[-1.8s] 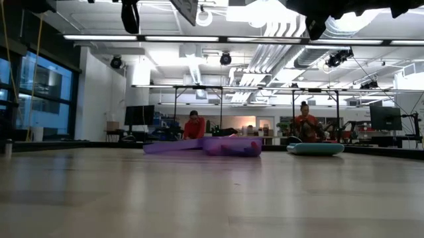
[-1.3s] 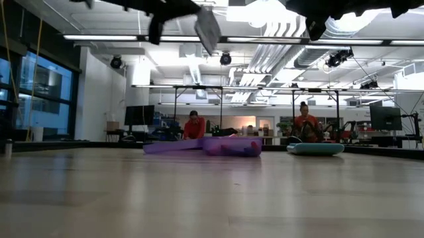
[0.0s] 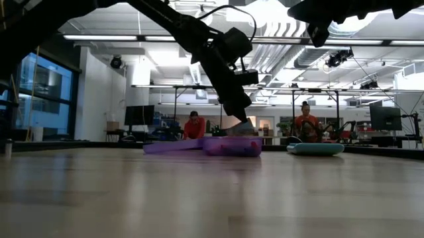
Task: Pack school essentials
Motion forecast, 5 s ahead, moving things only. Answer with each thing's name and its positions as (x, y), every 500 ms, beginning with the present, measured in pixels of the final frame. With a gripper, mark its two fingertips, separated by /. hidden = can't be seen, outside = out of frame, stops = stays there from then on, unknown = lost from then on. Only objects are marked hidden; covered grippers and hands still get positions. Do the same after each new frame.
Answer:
purple plastic pencil box: (209, 146) (209, 146) (209, 146) (209, 146) (209, 146) (213, 146) (222, 144) (227, 145) stops
robot's left gripper: (243, 119)/(243, 119) (238, 114)/(241, 118) (210, 74)/(214, 72) (146, 124)/(153, 121) (138, 141)/(144, 139) (150, 148)/(156, 146) (158, 144)/(158, 143) (174, 105)/(174, 105) (166, 109)/(166, 109) (142, 131)/(142, 131) (152, 148)/(152, 148)
robot's right gripper: (288, 15)/(288, 15) (288, 15)/(288, 15) (289, 16)/(289, 16) (289, 19)/(289, 19) (289, 19)/(289, 19) (289, 19)/(289, 19) (289, 19)/(289, 19) (288, 36)/(288, 36) (301, 132)/(301, 132) (289, 154)/(289, 154) (284, 152)/(284, 152)

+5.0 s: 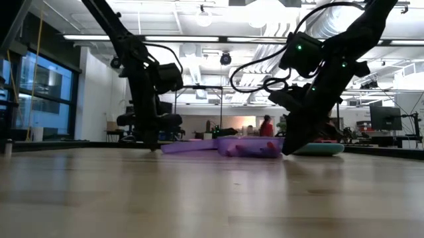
purple plastic pencil box: (229, 147) (227, 144) (229, 141) (234, 133) (241, 128) (249, 137) (251, 141) stops
robot's left gripper: (152, 148)/(152, 148) (166, 150)/(166, 150) (172, 128)/(172, 128) (188, 114)/(188, 114) (205, 107)/(205, 107) (216, 121)/(216, 121) (222, 118)/(222, 118) (225, 126)/(225, 126) (214, 89)/(214, 89) (198, 130)/(198, 130) (210, 133)/(210, 133)
robot's right gripper: (284, 152)/(284, 152) (278, 148)/(278, 148) (279, 148)/(279, 148) (280, 149)/(280, 149) (272, 143)/(272, 143) (277, 132)/(277, 132) (277, 100)/(277, 100) (269, 130)/(269, 130) (277, 114)/(277, 114) (293, 131)/(293, 131) (290, 139)/(290, 139)

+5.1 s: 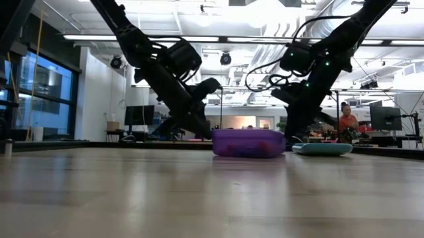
robot's left gripper: (211, 136)/(211, 136) (220, 137)/(220, 137) (211, 131)/(211, 131) (205, 128)/(205, 128) (198, 100)/(198, 100) outside outside outside outside (111, 19)/(111, 19) (105, 48)/(105, 48)
robot's right gripper: (287, 137)/(287, 137) (274, 136)/(274, 136) (273, 133)/(273, 133) (279, 139)/(279, 139) (286, 124)/(286, 124) (290, 27)/(290, 27) outside outside outside stops

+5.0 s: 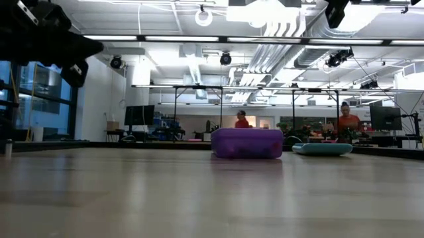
robot's right gripper: outside outside (336, 21)/(336, 21) (333, 49)/(333, 49) (326, 69)/(326, 69) (326, 71)/(326, 71) (332, 66)/(332, 66) stops

